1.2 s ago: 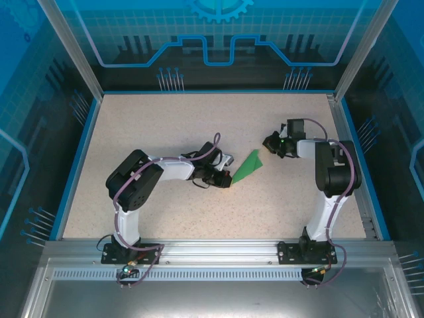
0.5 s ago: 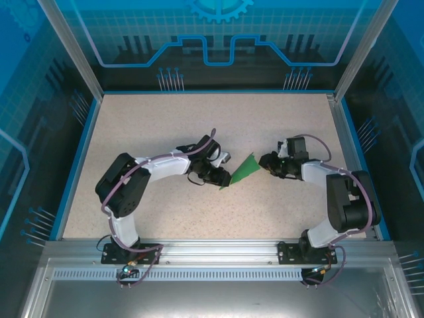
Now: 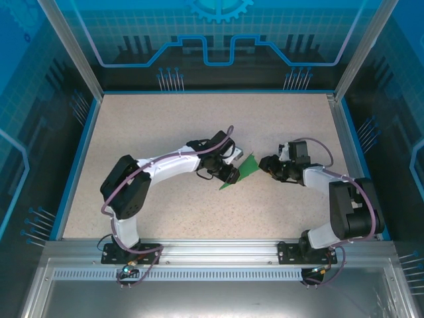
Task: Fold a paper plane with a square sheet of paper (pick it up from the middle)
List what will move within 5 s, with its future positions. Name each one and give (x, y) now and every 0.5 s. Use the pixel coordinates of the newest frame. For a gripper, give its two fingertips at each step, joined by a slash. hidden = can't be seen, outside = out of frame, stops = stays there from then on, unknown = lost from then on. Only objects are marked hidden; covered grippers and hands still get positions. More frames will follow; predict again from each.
green paper plane: (244, 170) (244, 170) (243, 168) (241, 163) (241, 160) (241, 160) (240, 161) (236, 159) (228, 165) (223, 173) (223, 174)
robot's left gripper: (227, 175)/(235, 179) (227, 177)/(232, 180) (229, 177)/(229, 177) (227, 172)/(227, 172) (229, 167)/(229, 167) (229, 168)/(229, 168) (228, 170)/(229, 170) (224, 171)/(228, 171) (198, 169)/(206, 168) (189, 171)/(200, 169) (186, 167)/(203, 164)
robot's right gripper: (259, 166)/(264, 169) (259, 169)/(265, 173) (257, 169)/(263, 174) (247, 166)/(253, 173) (237, 167)/(243, 175) (233, 164)/(237, 172) (234, 167)/(236, 170) (235, 169)/(235, 170) (229, 170)/(229, 170) (225, 181)/(229, 180) (224, 173)/(234, 171)

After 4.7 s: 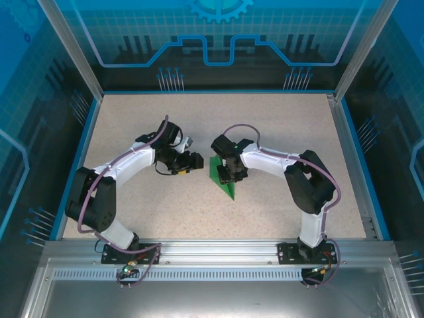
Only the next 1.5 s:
robot's left gripper: (189, 171)/(202, 168) (179, 159)/(199, 156) (146, 147)/(168, 143) (137, 143)/(159, 139)
robot's right gripper: (225, 181)/(231, 180) (234, 165)/(247, 162) (268, 161)/(291, 159) (283, 157)/(306, 156)

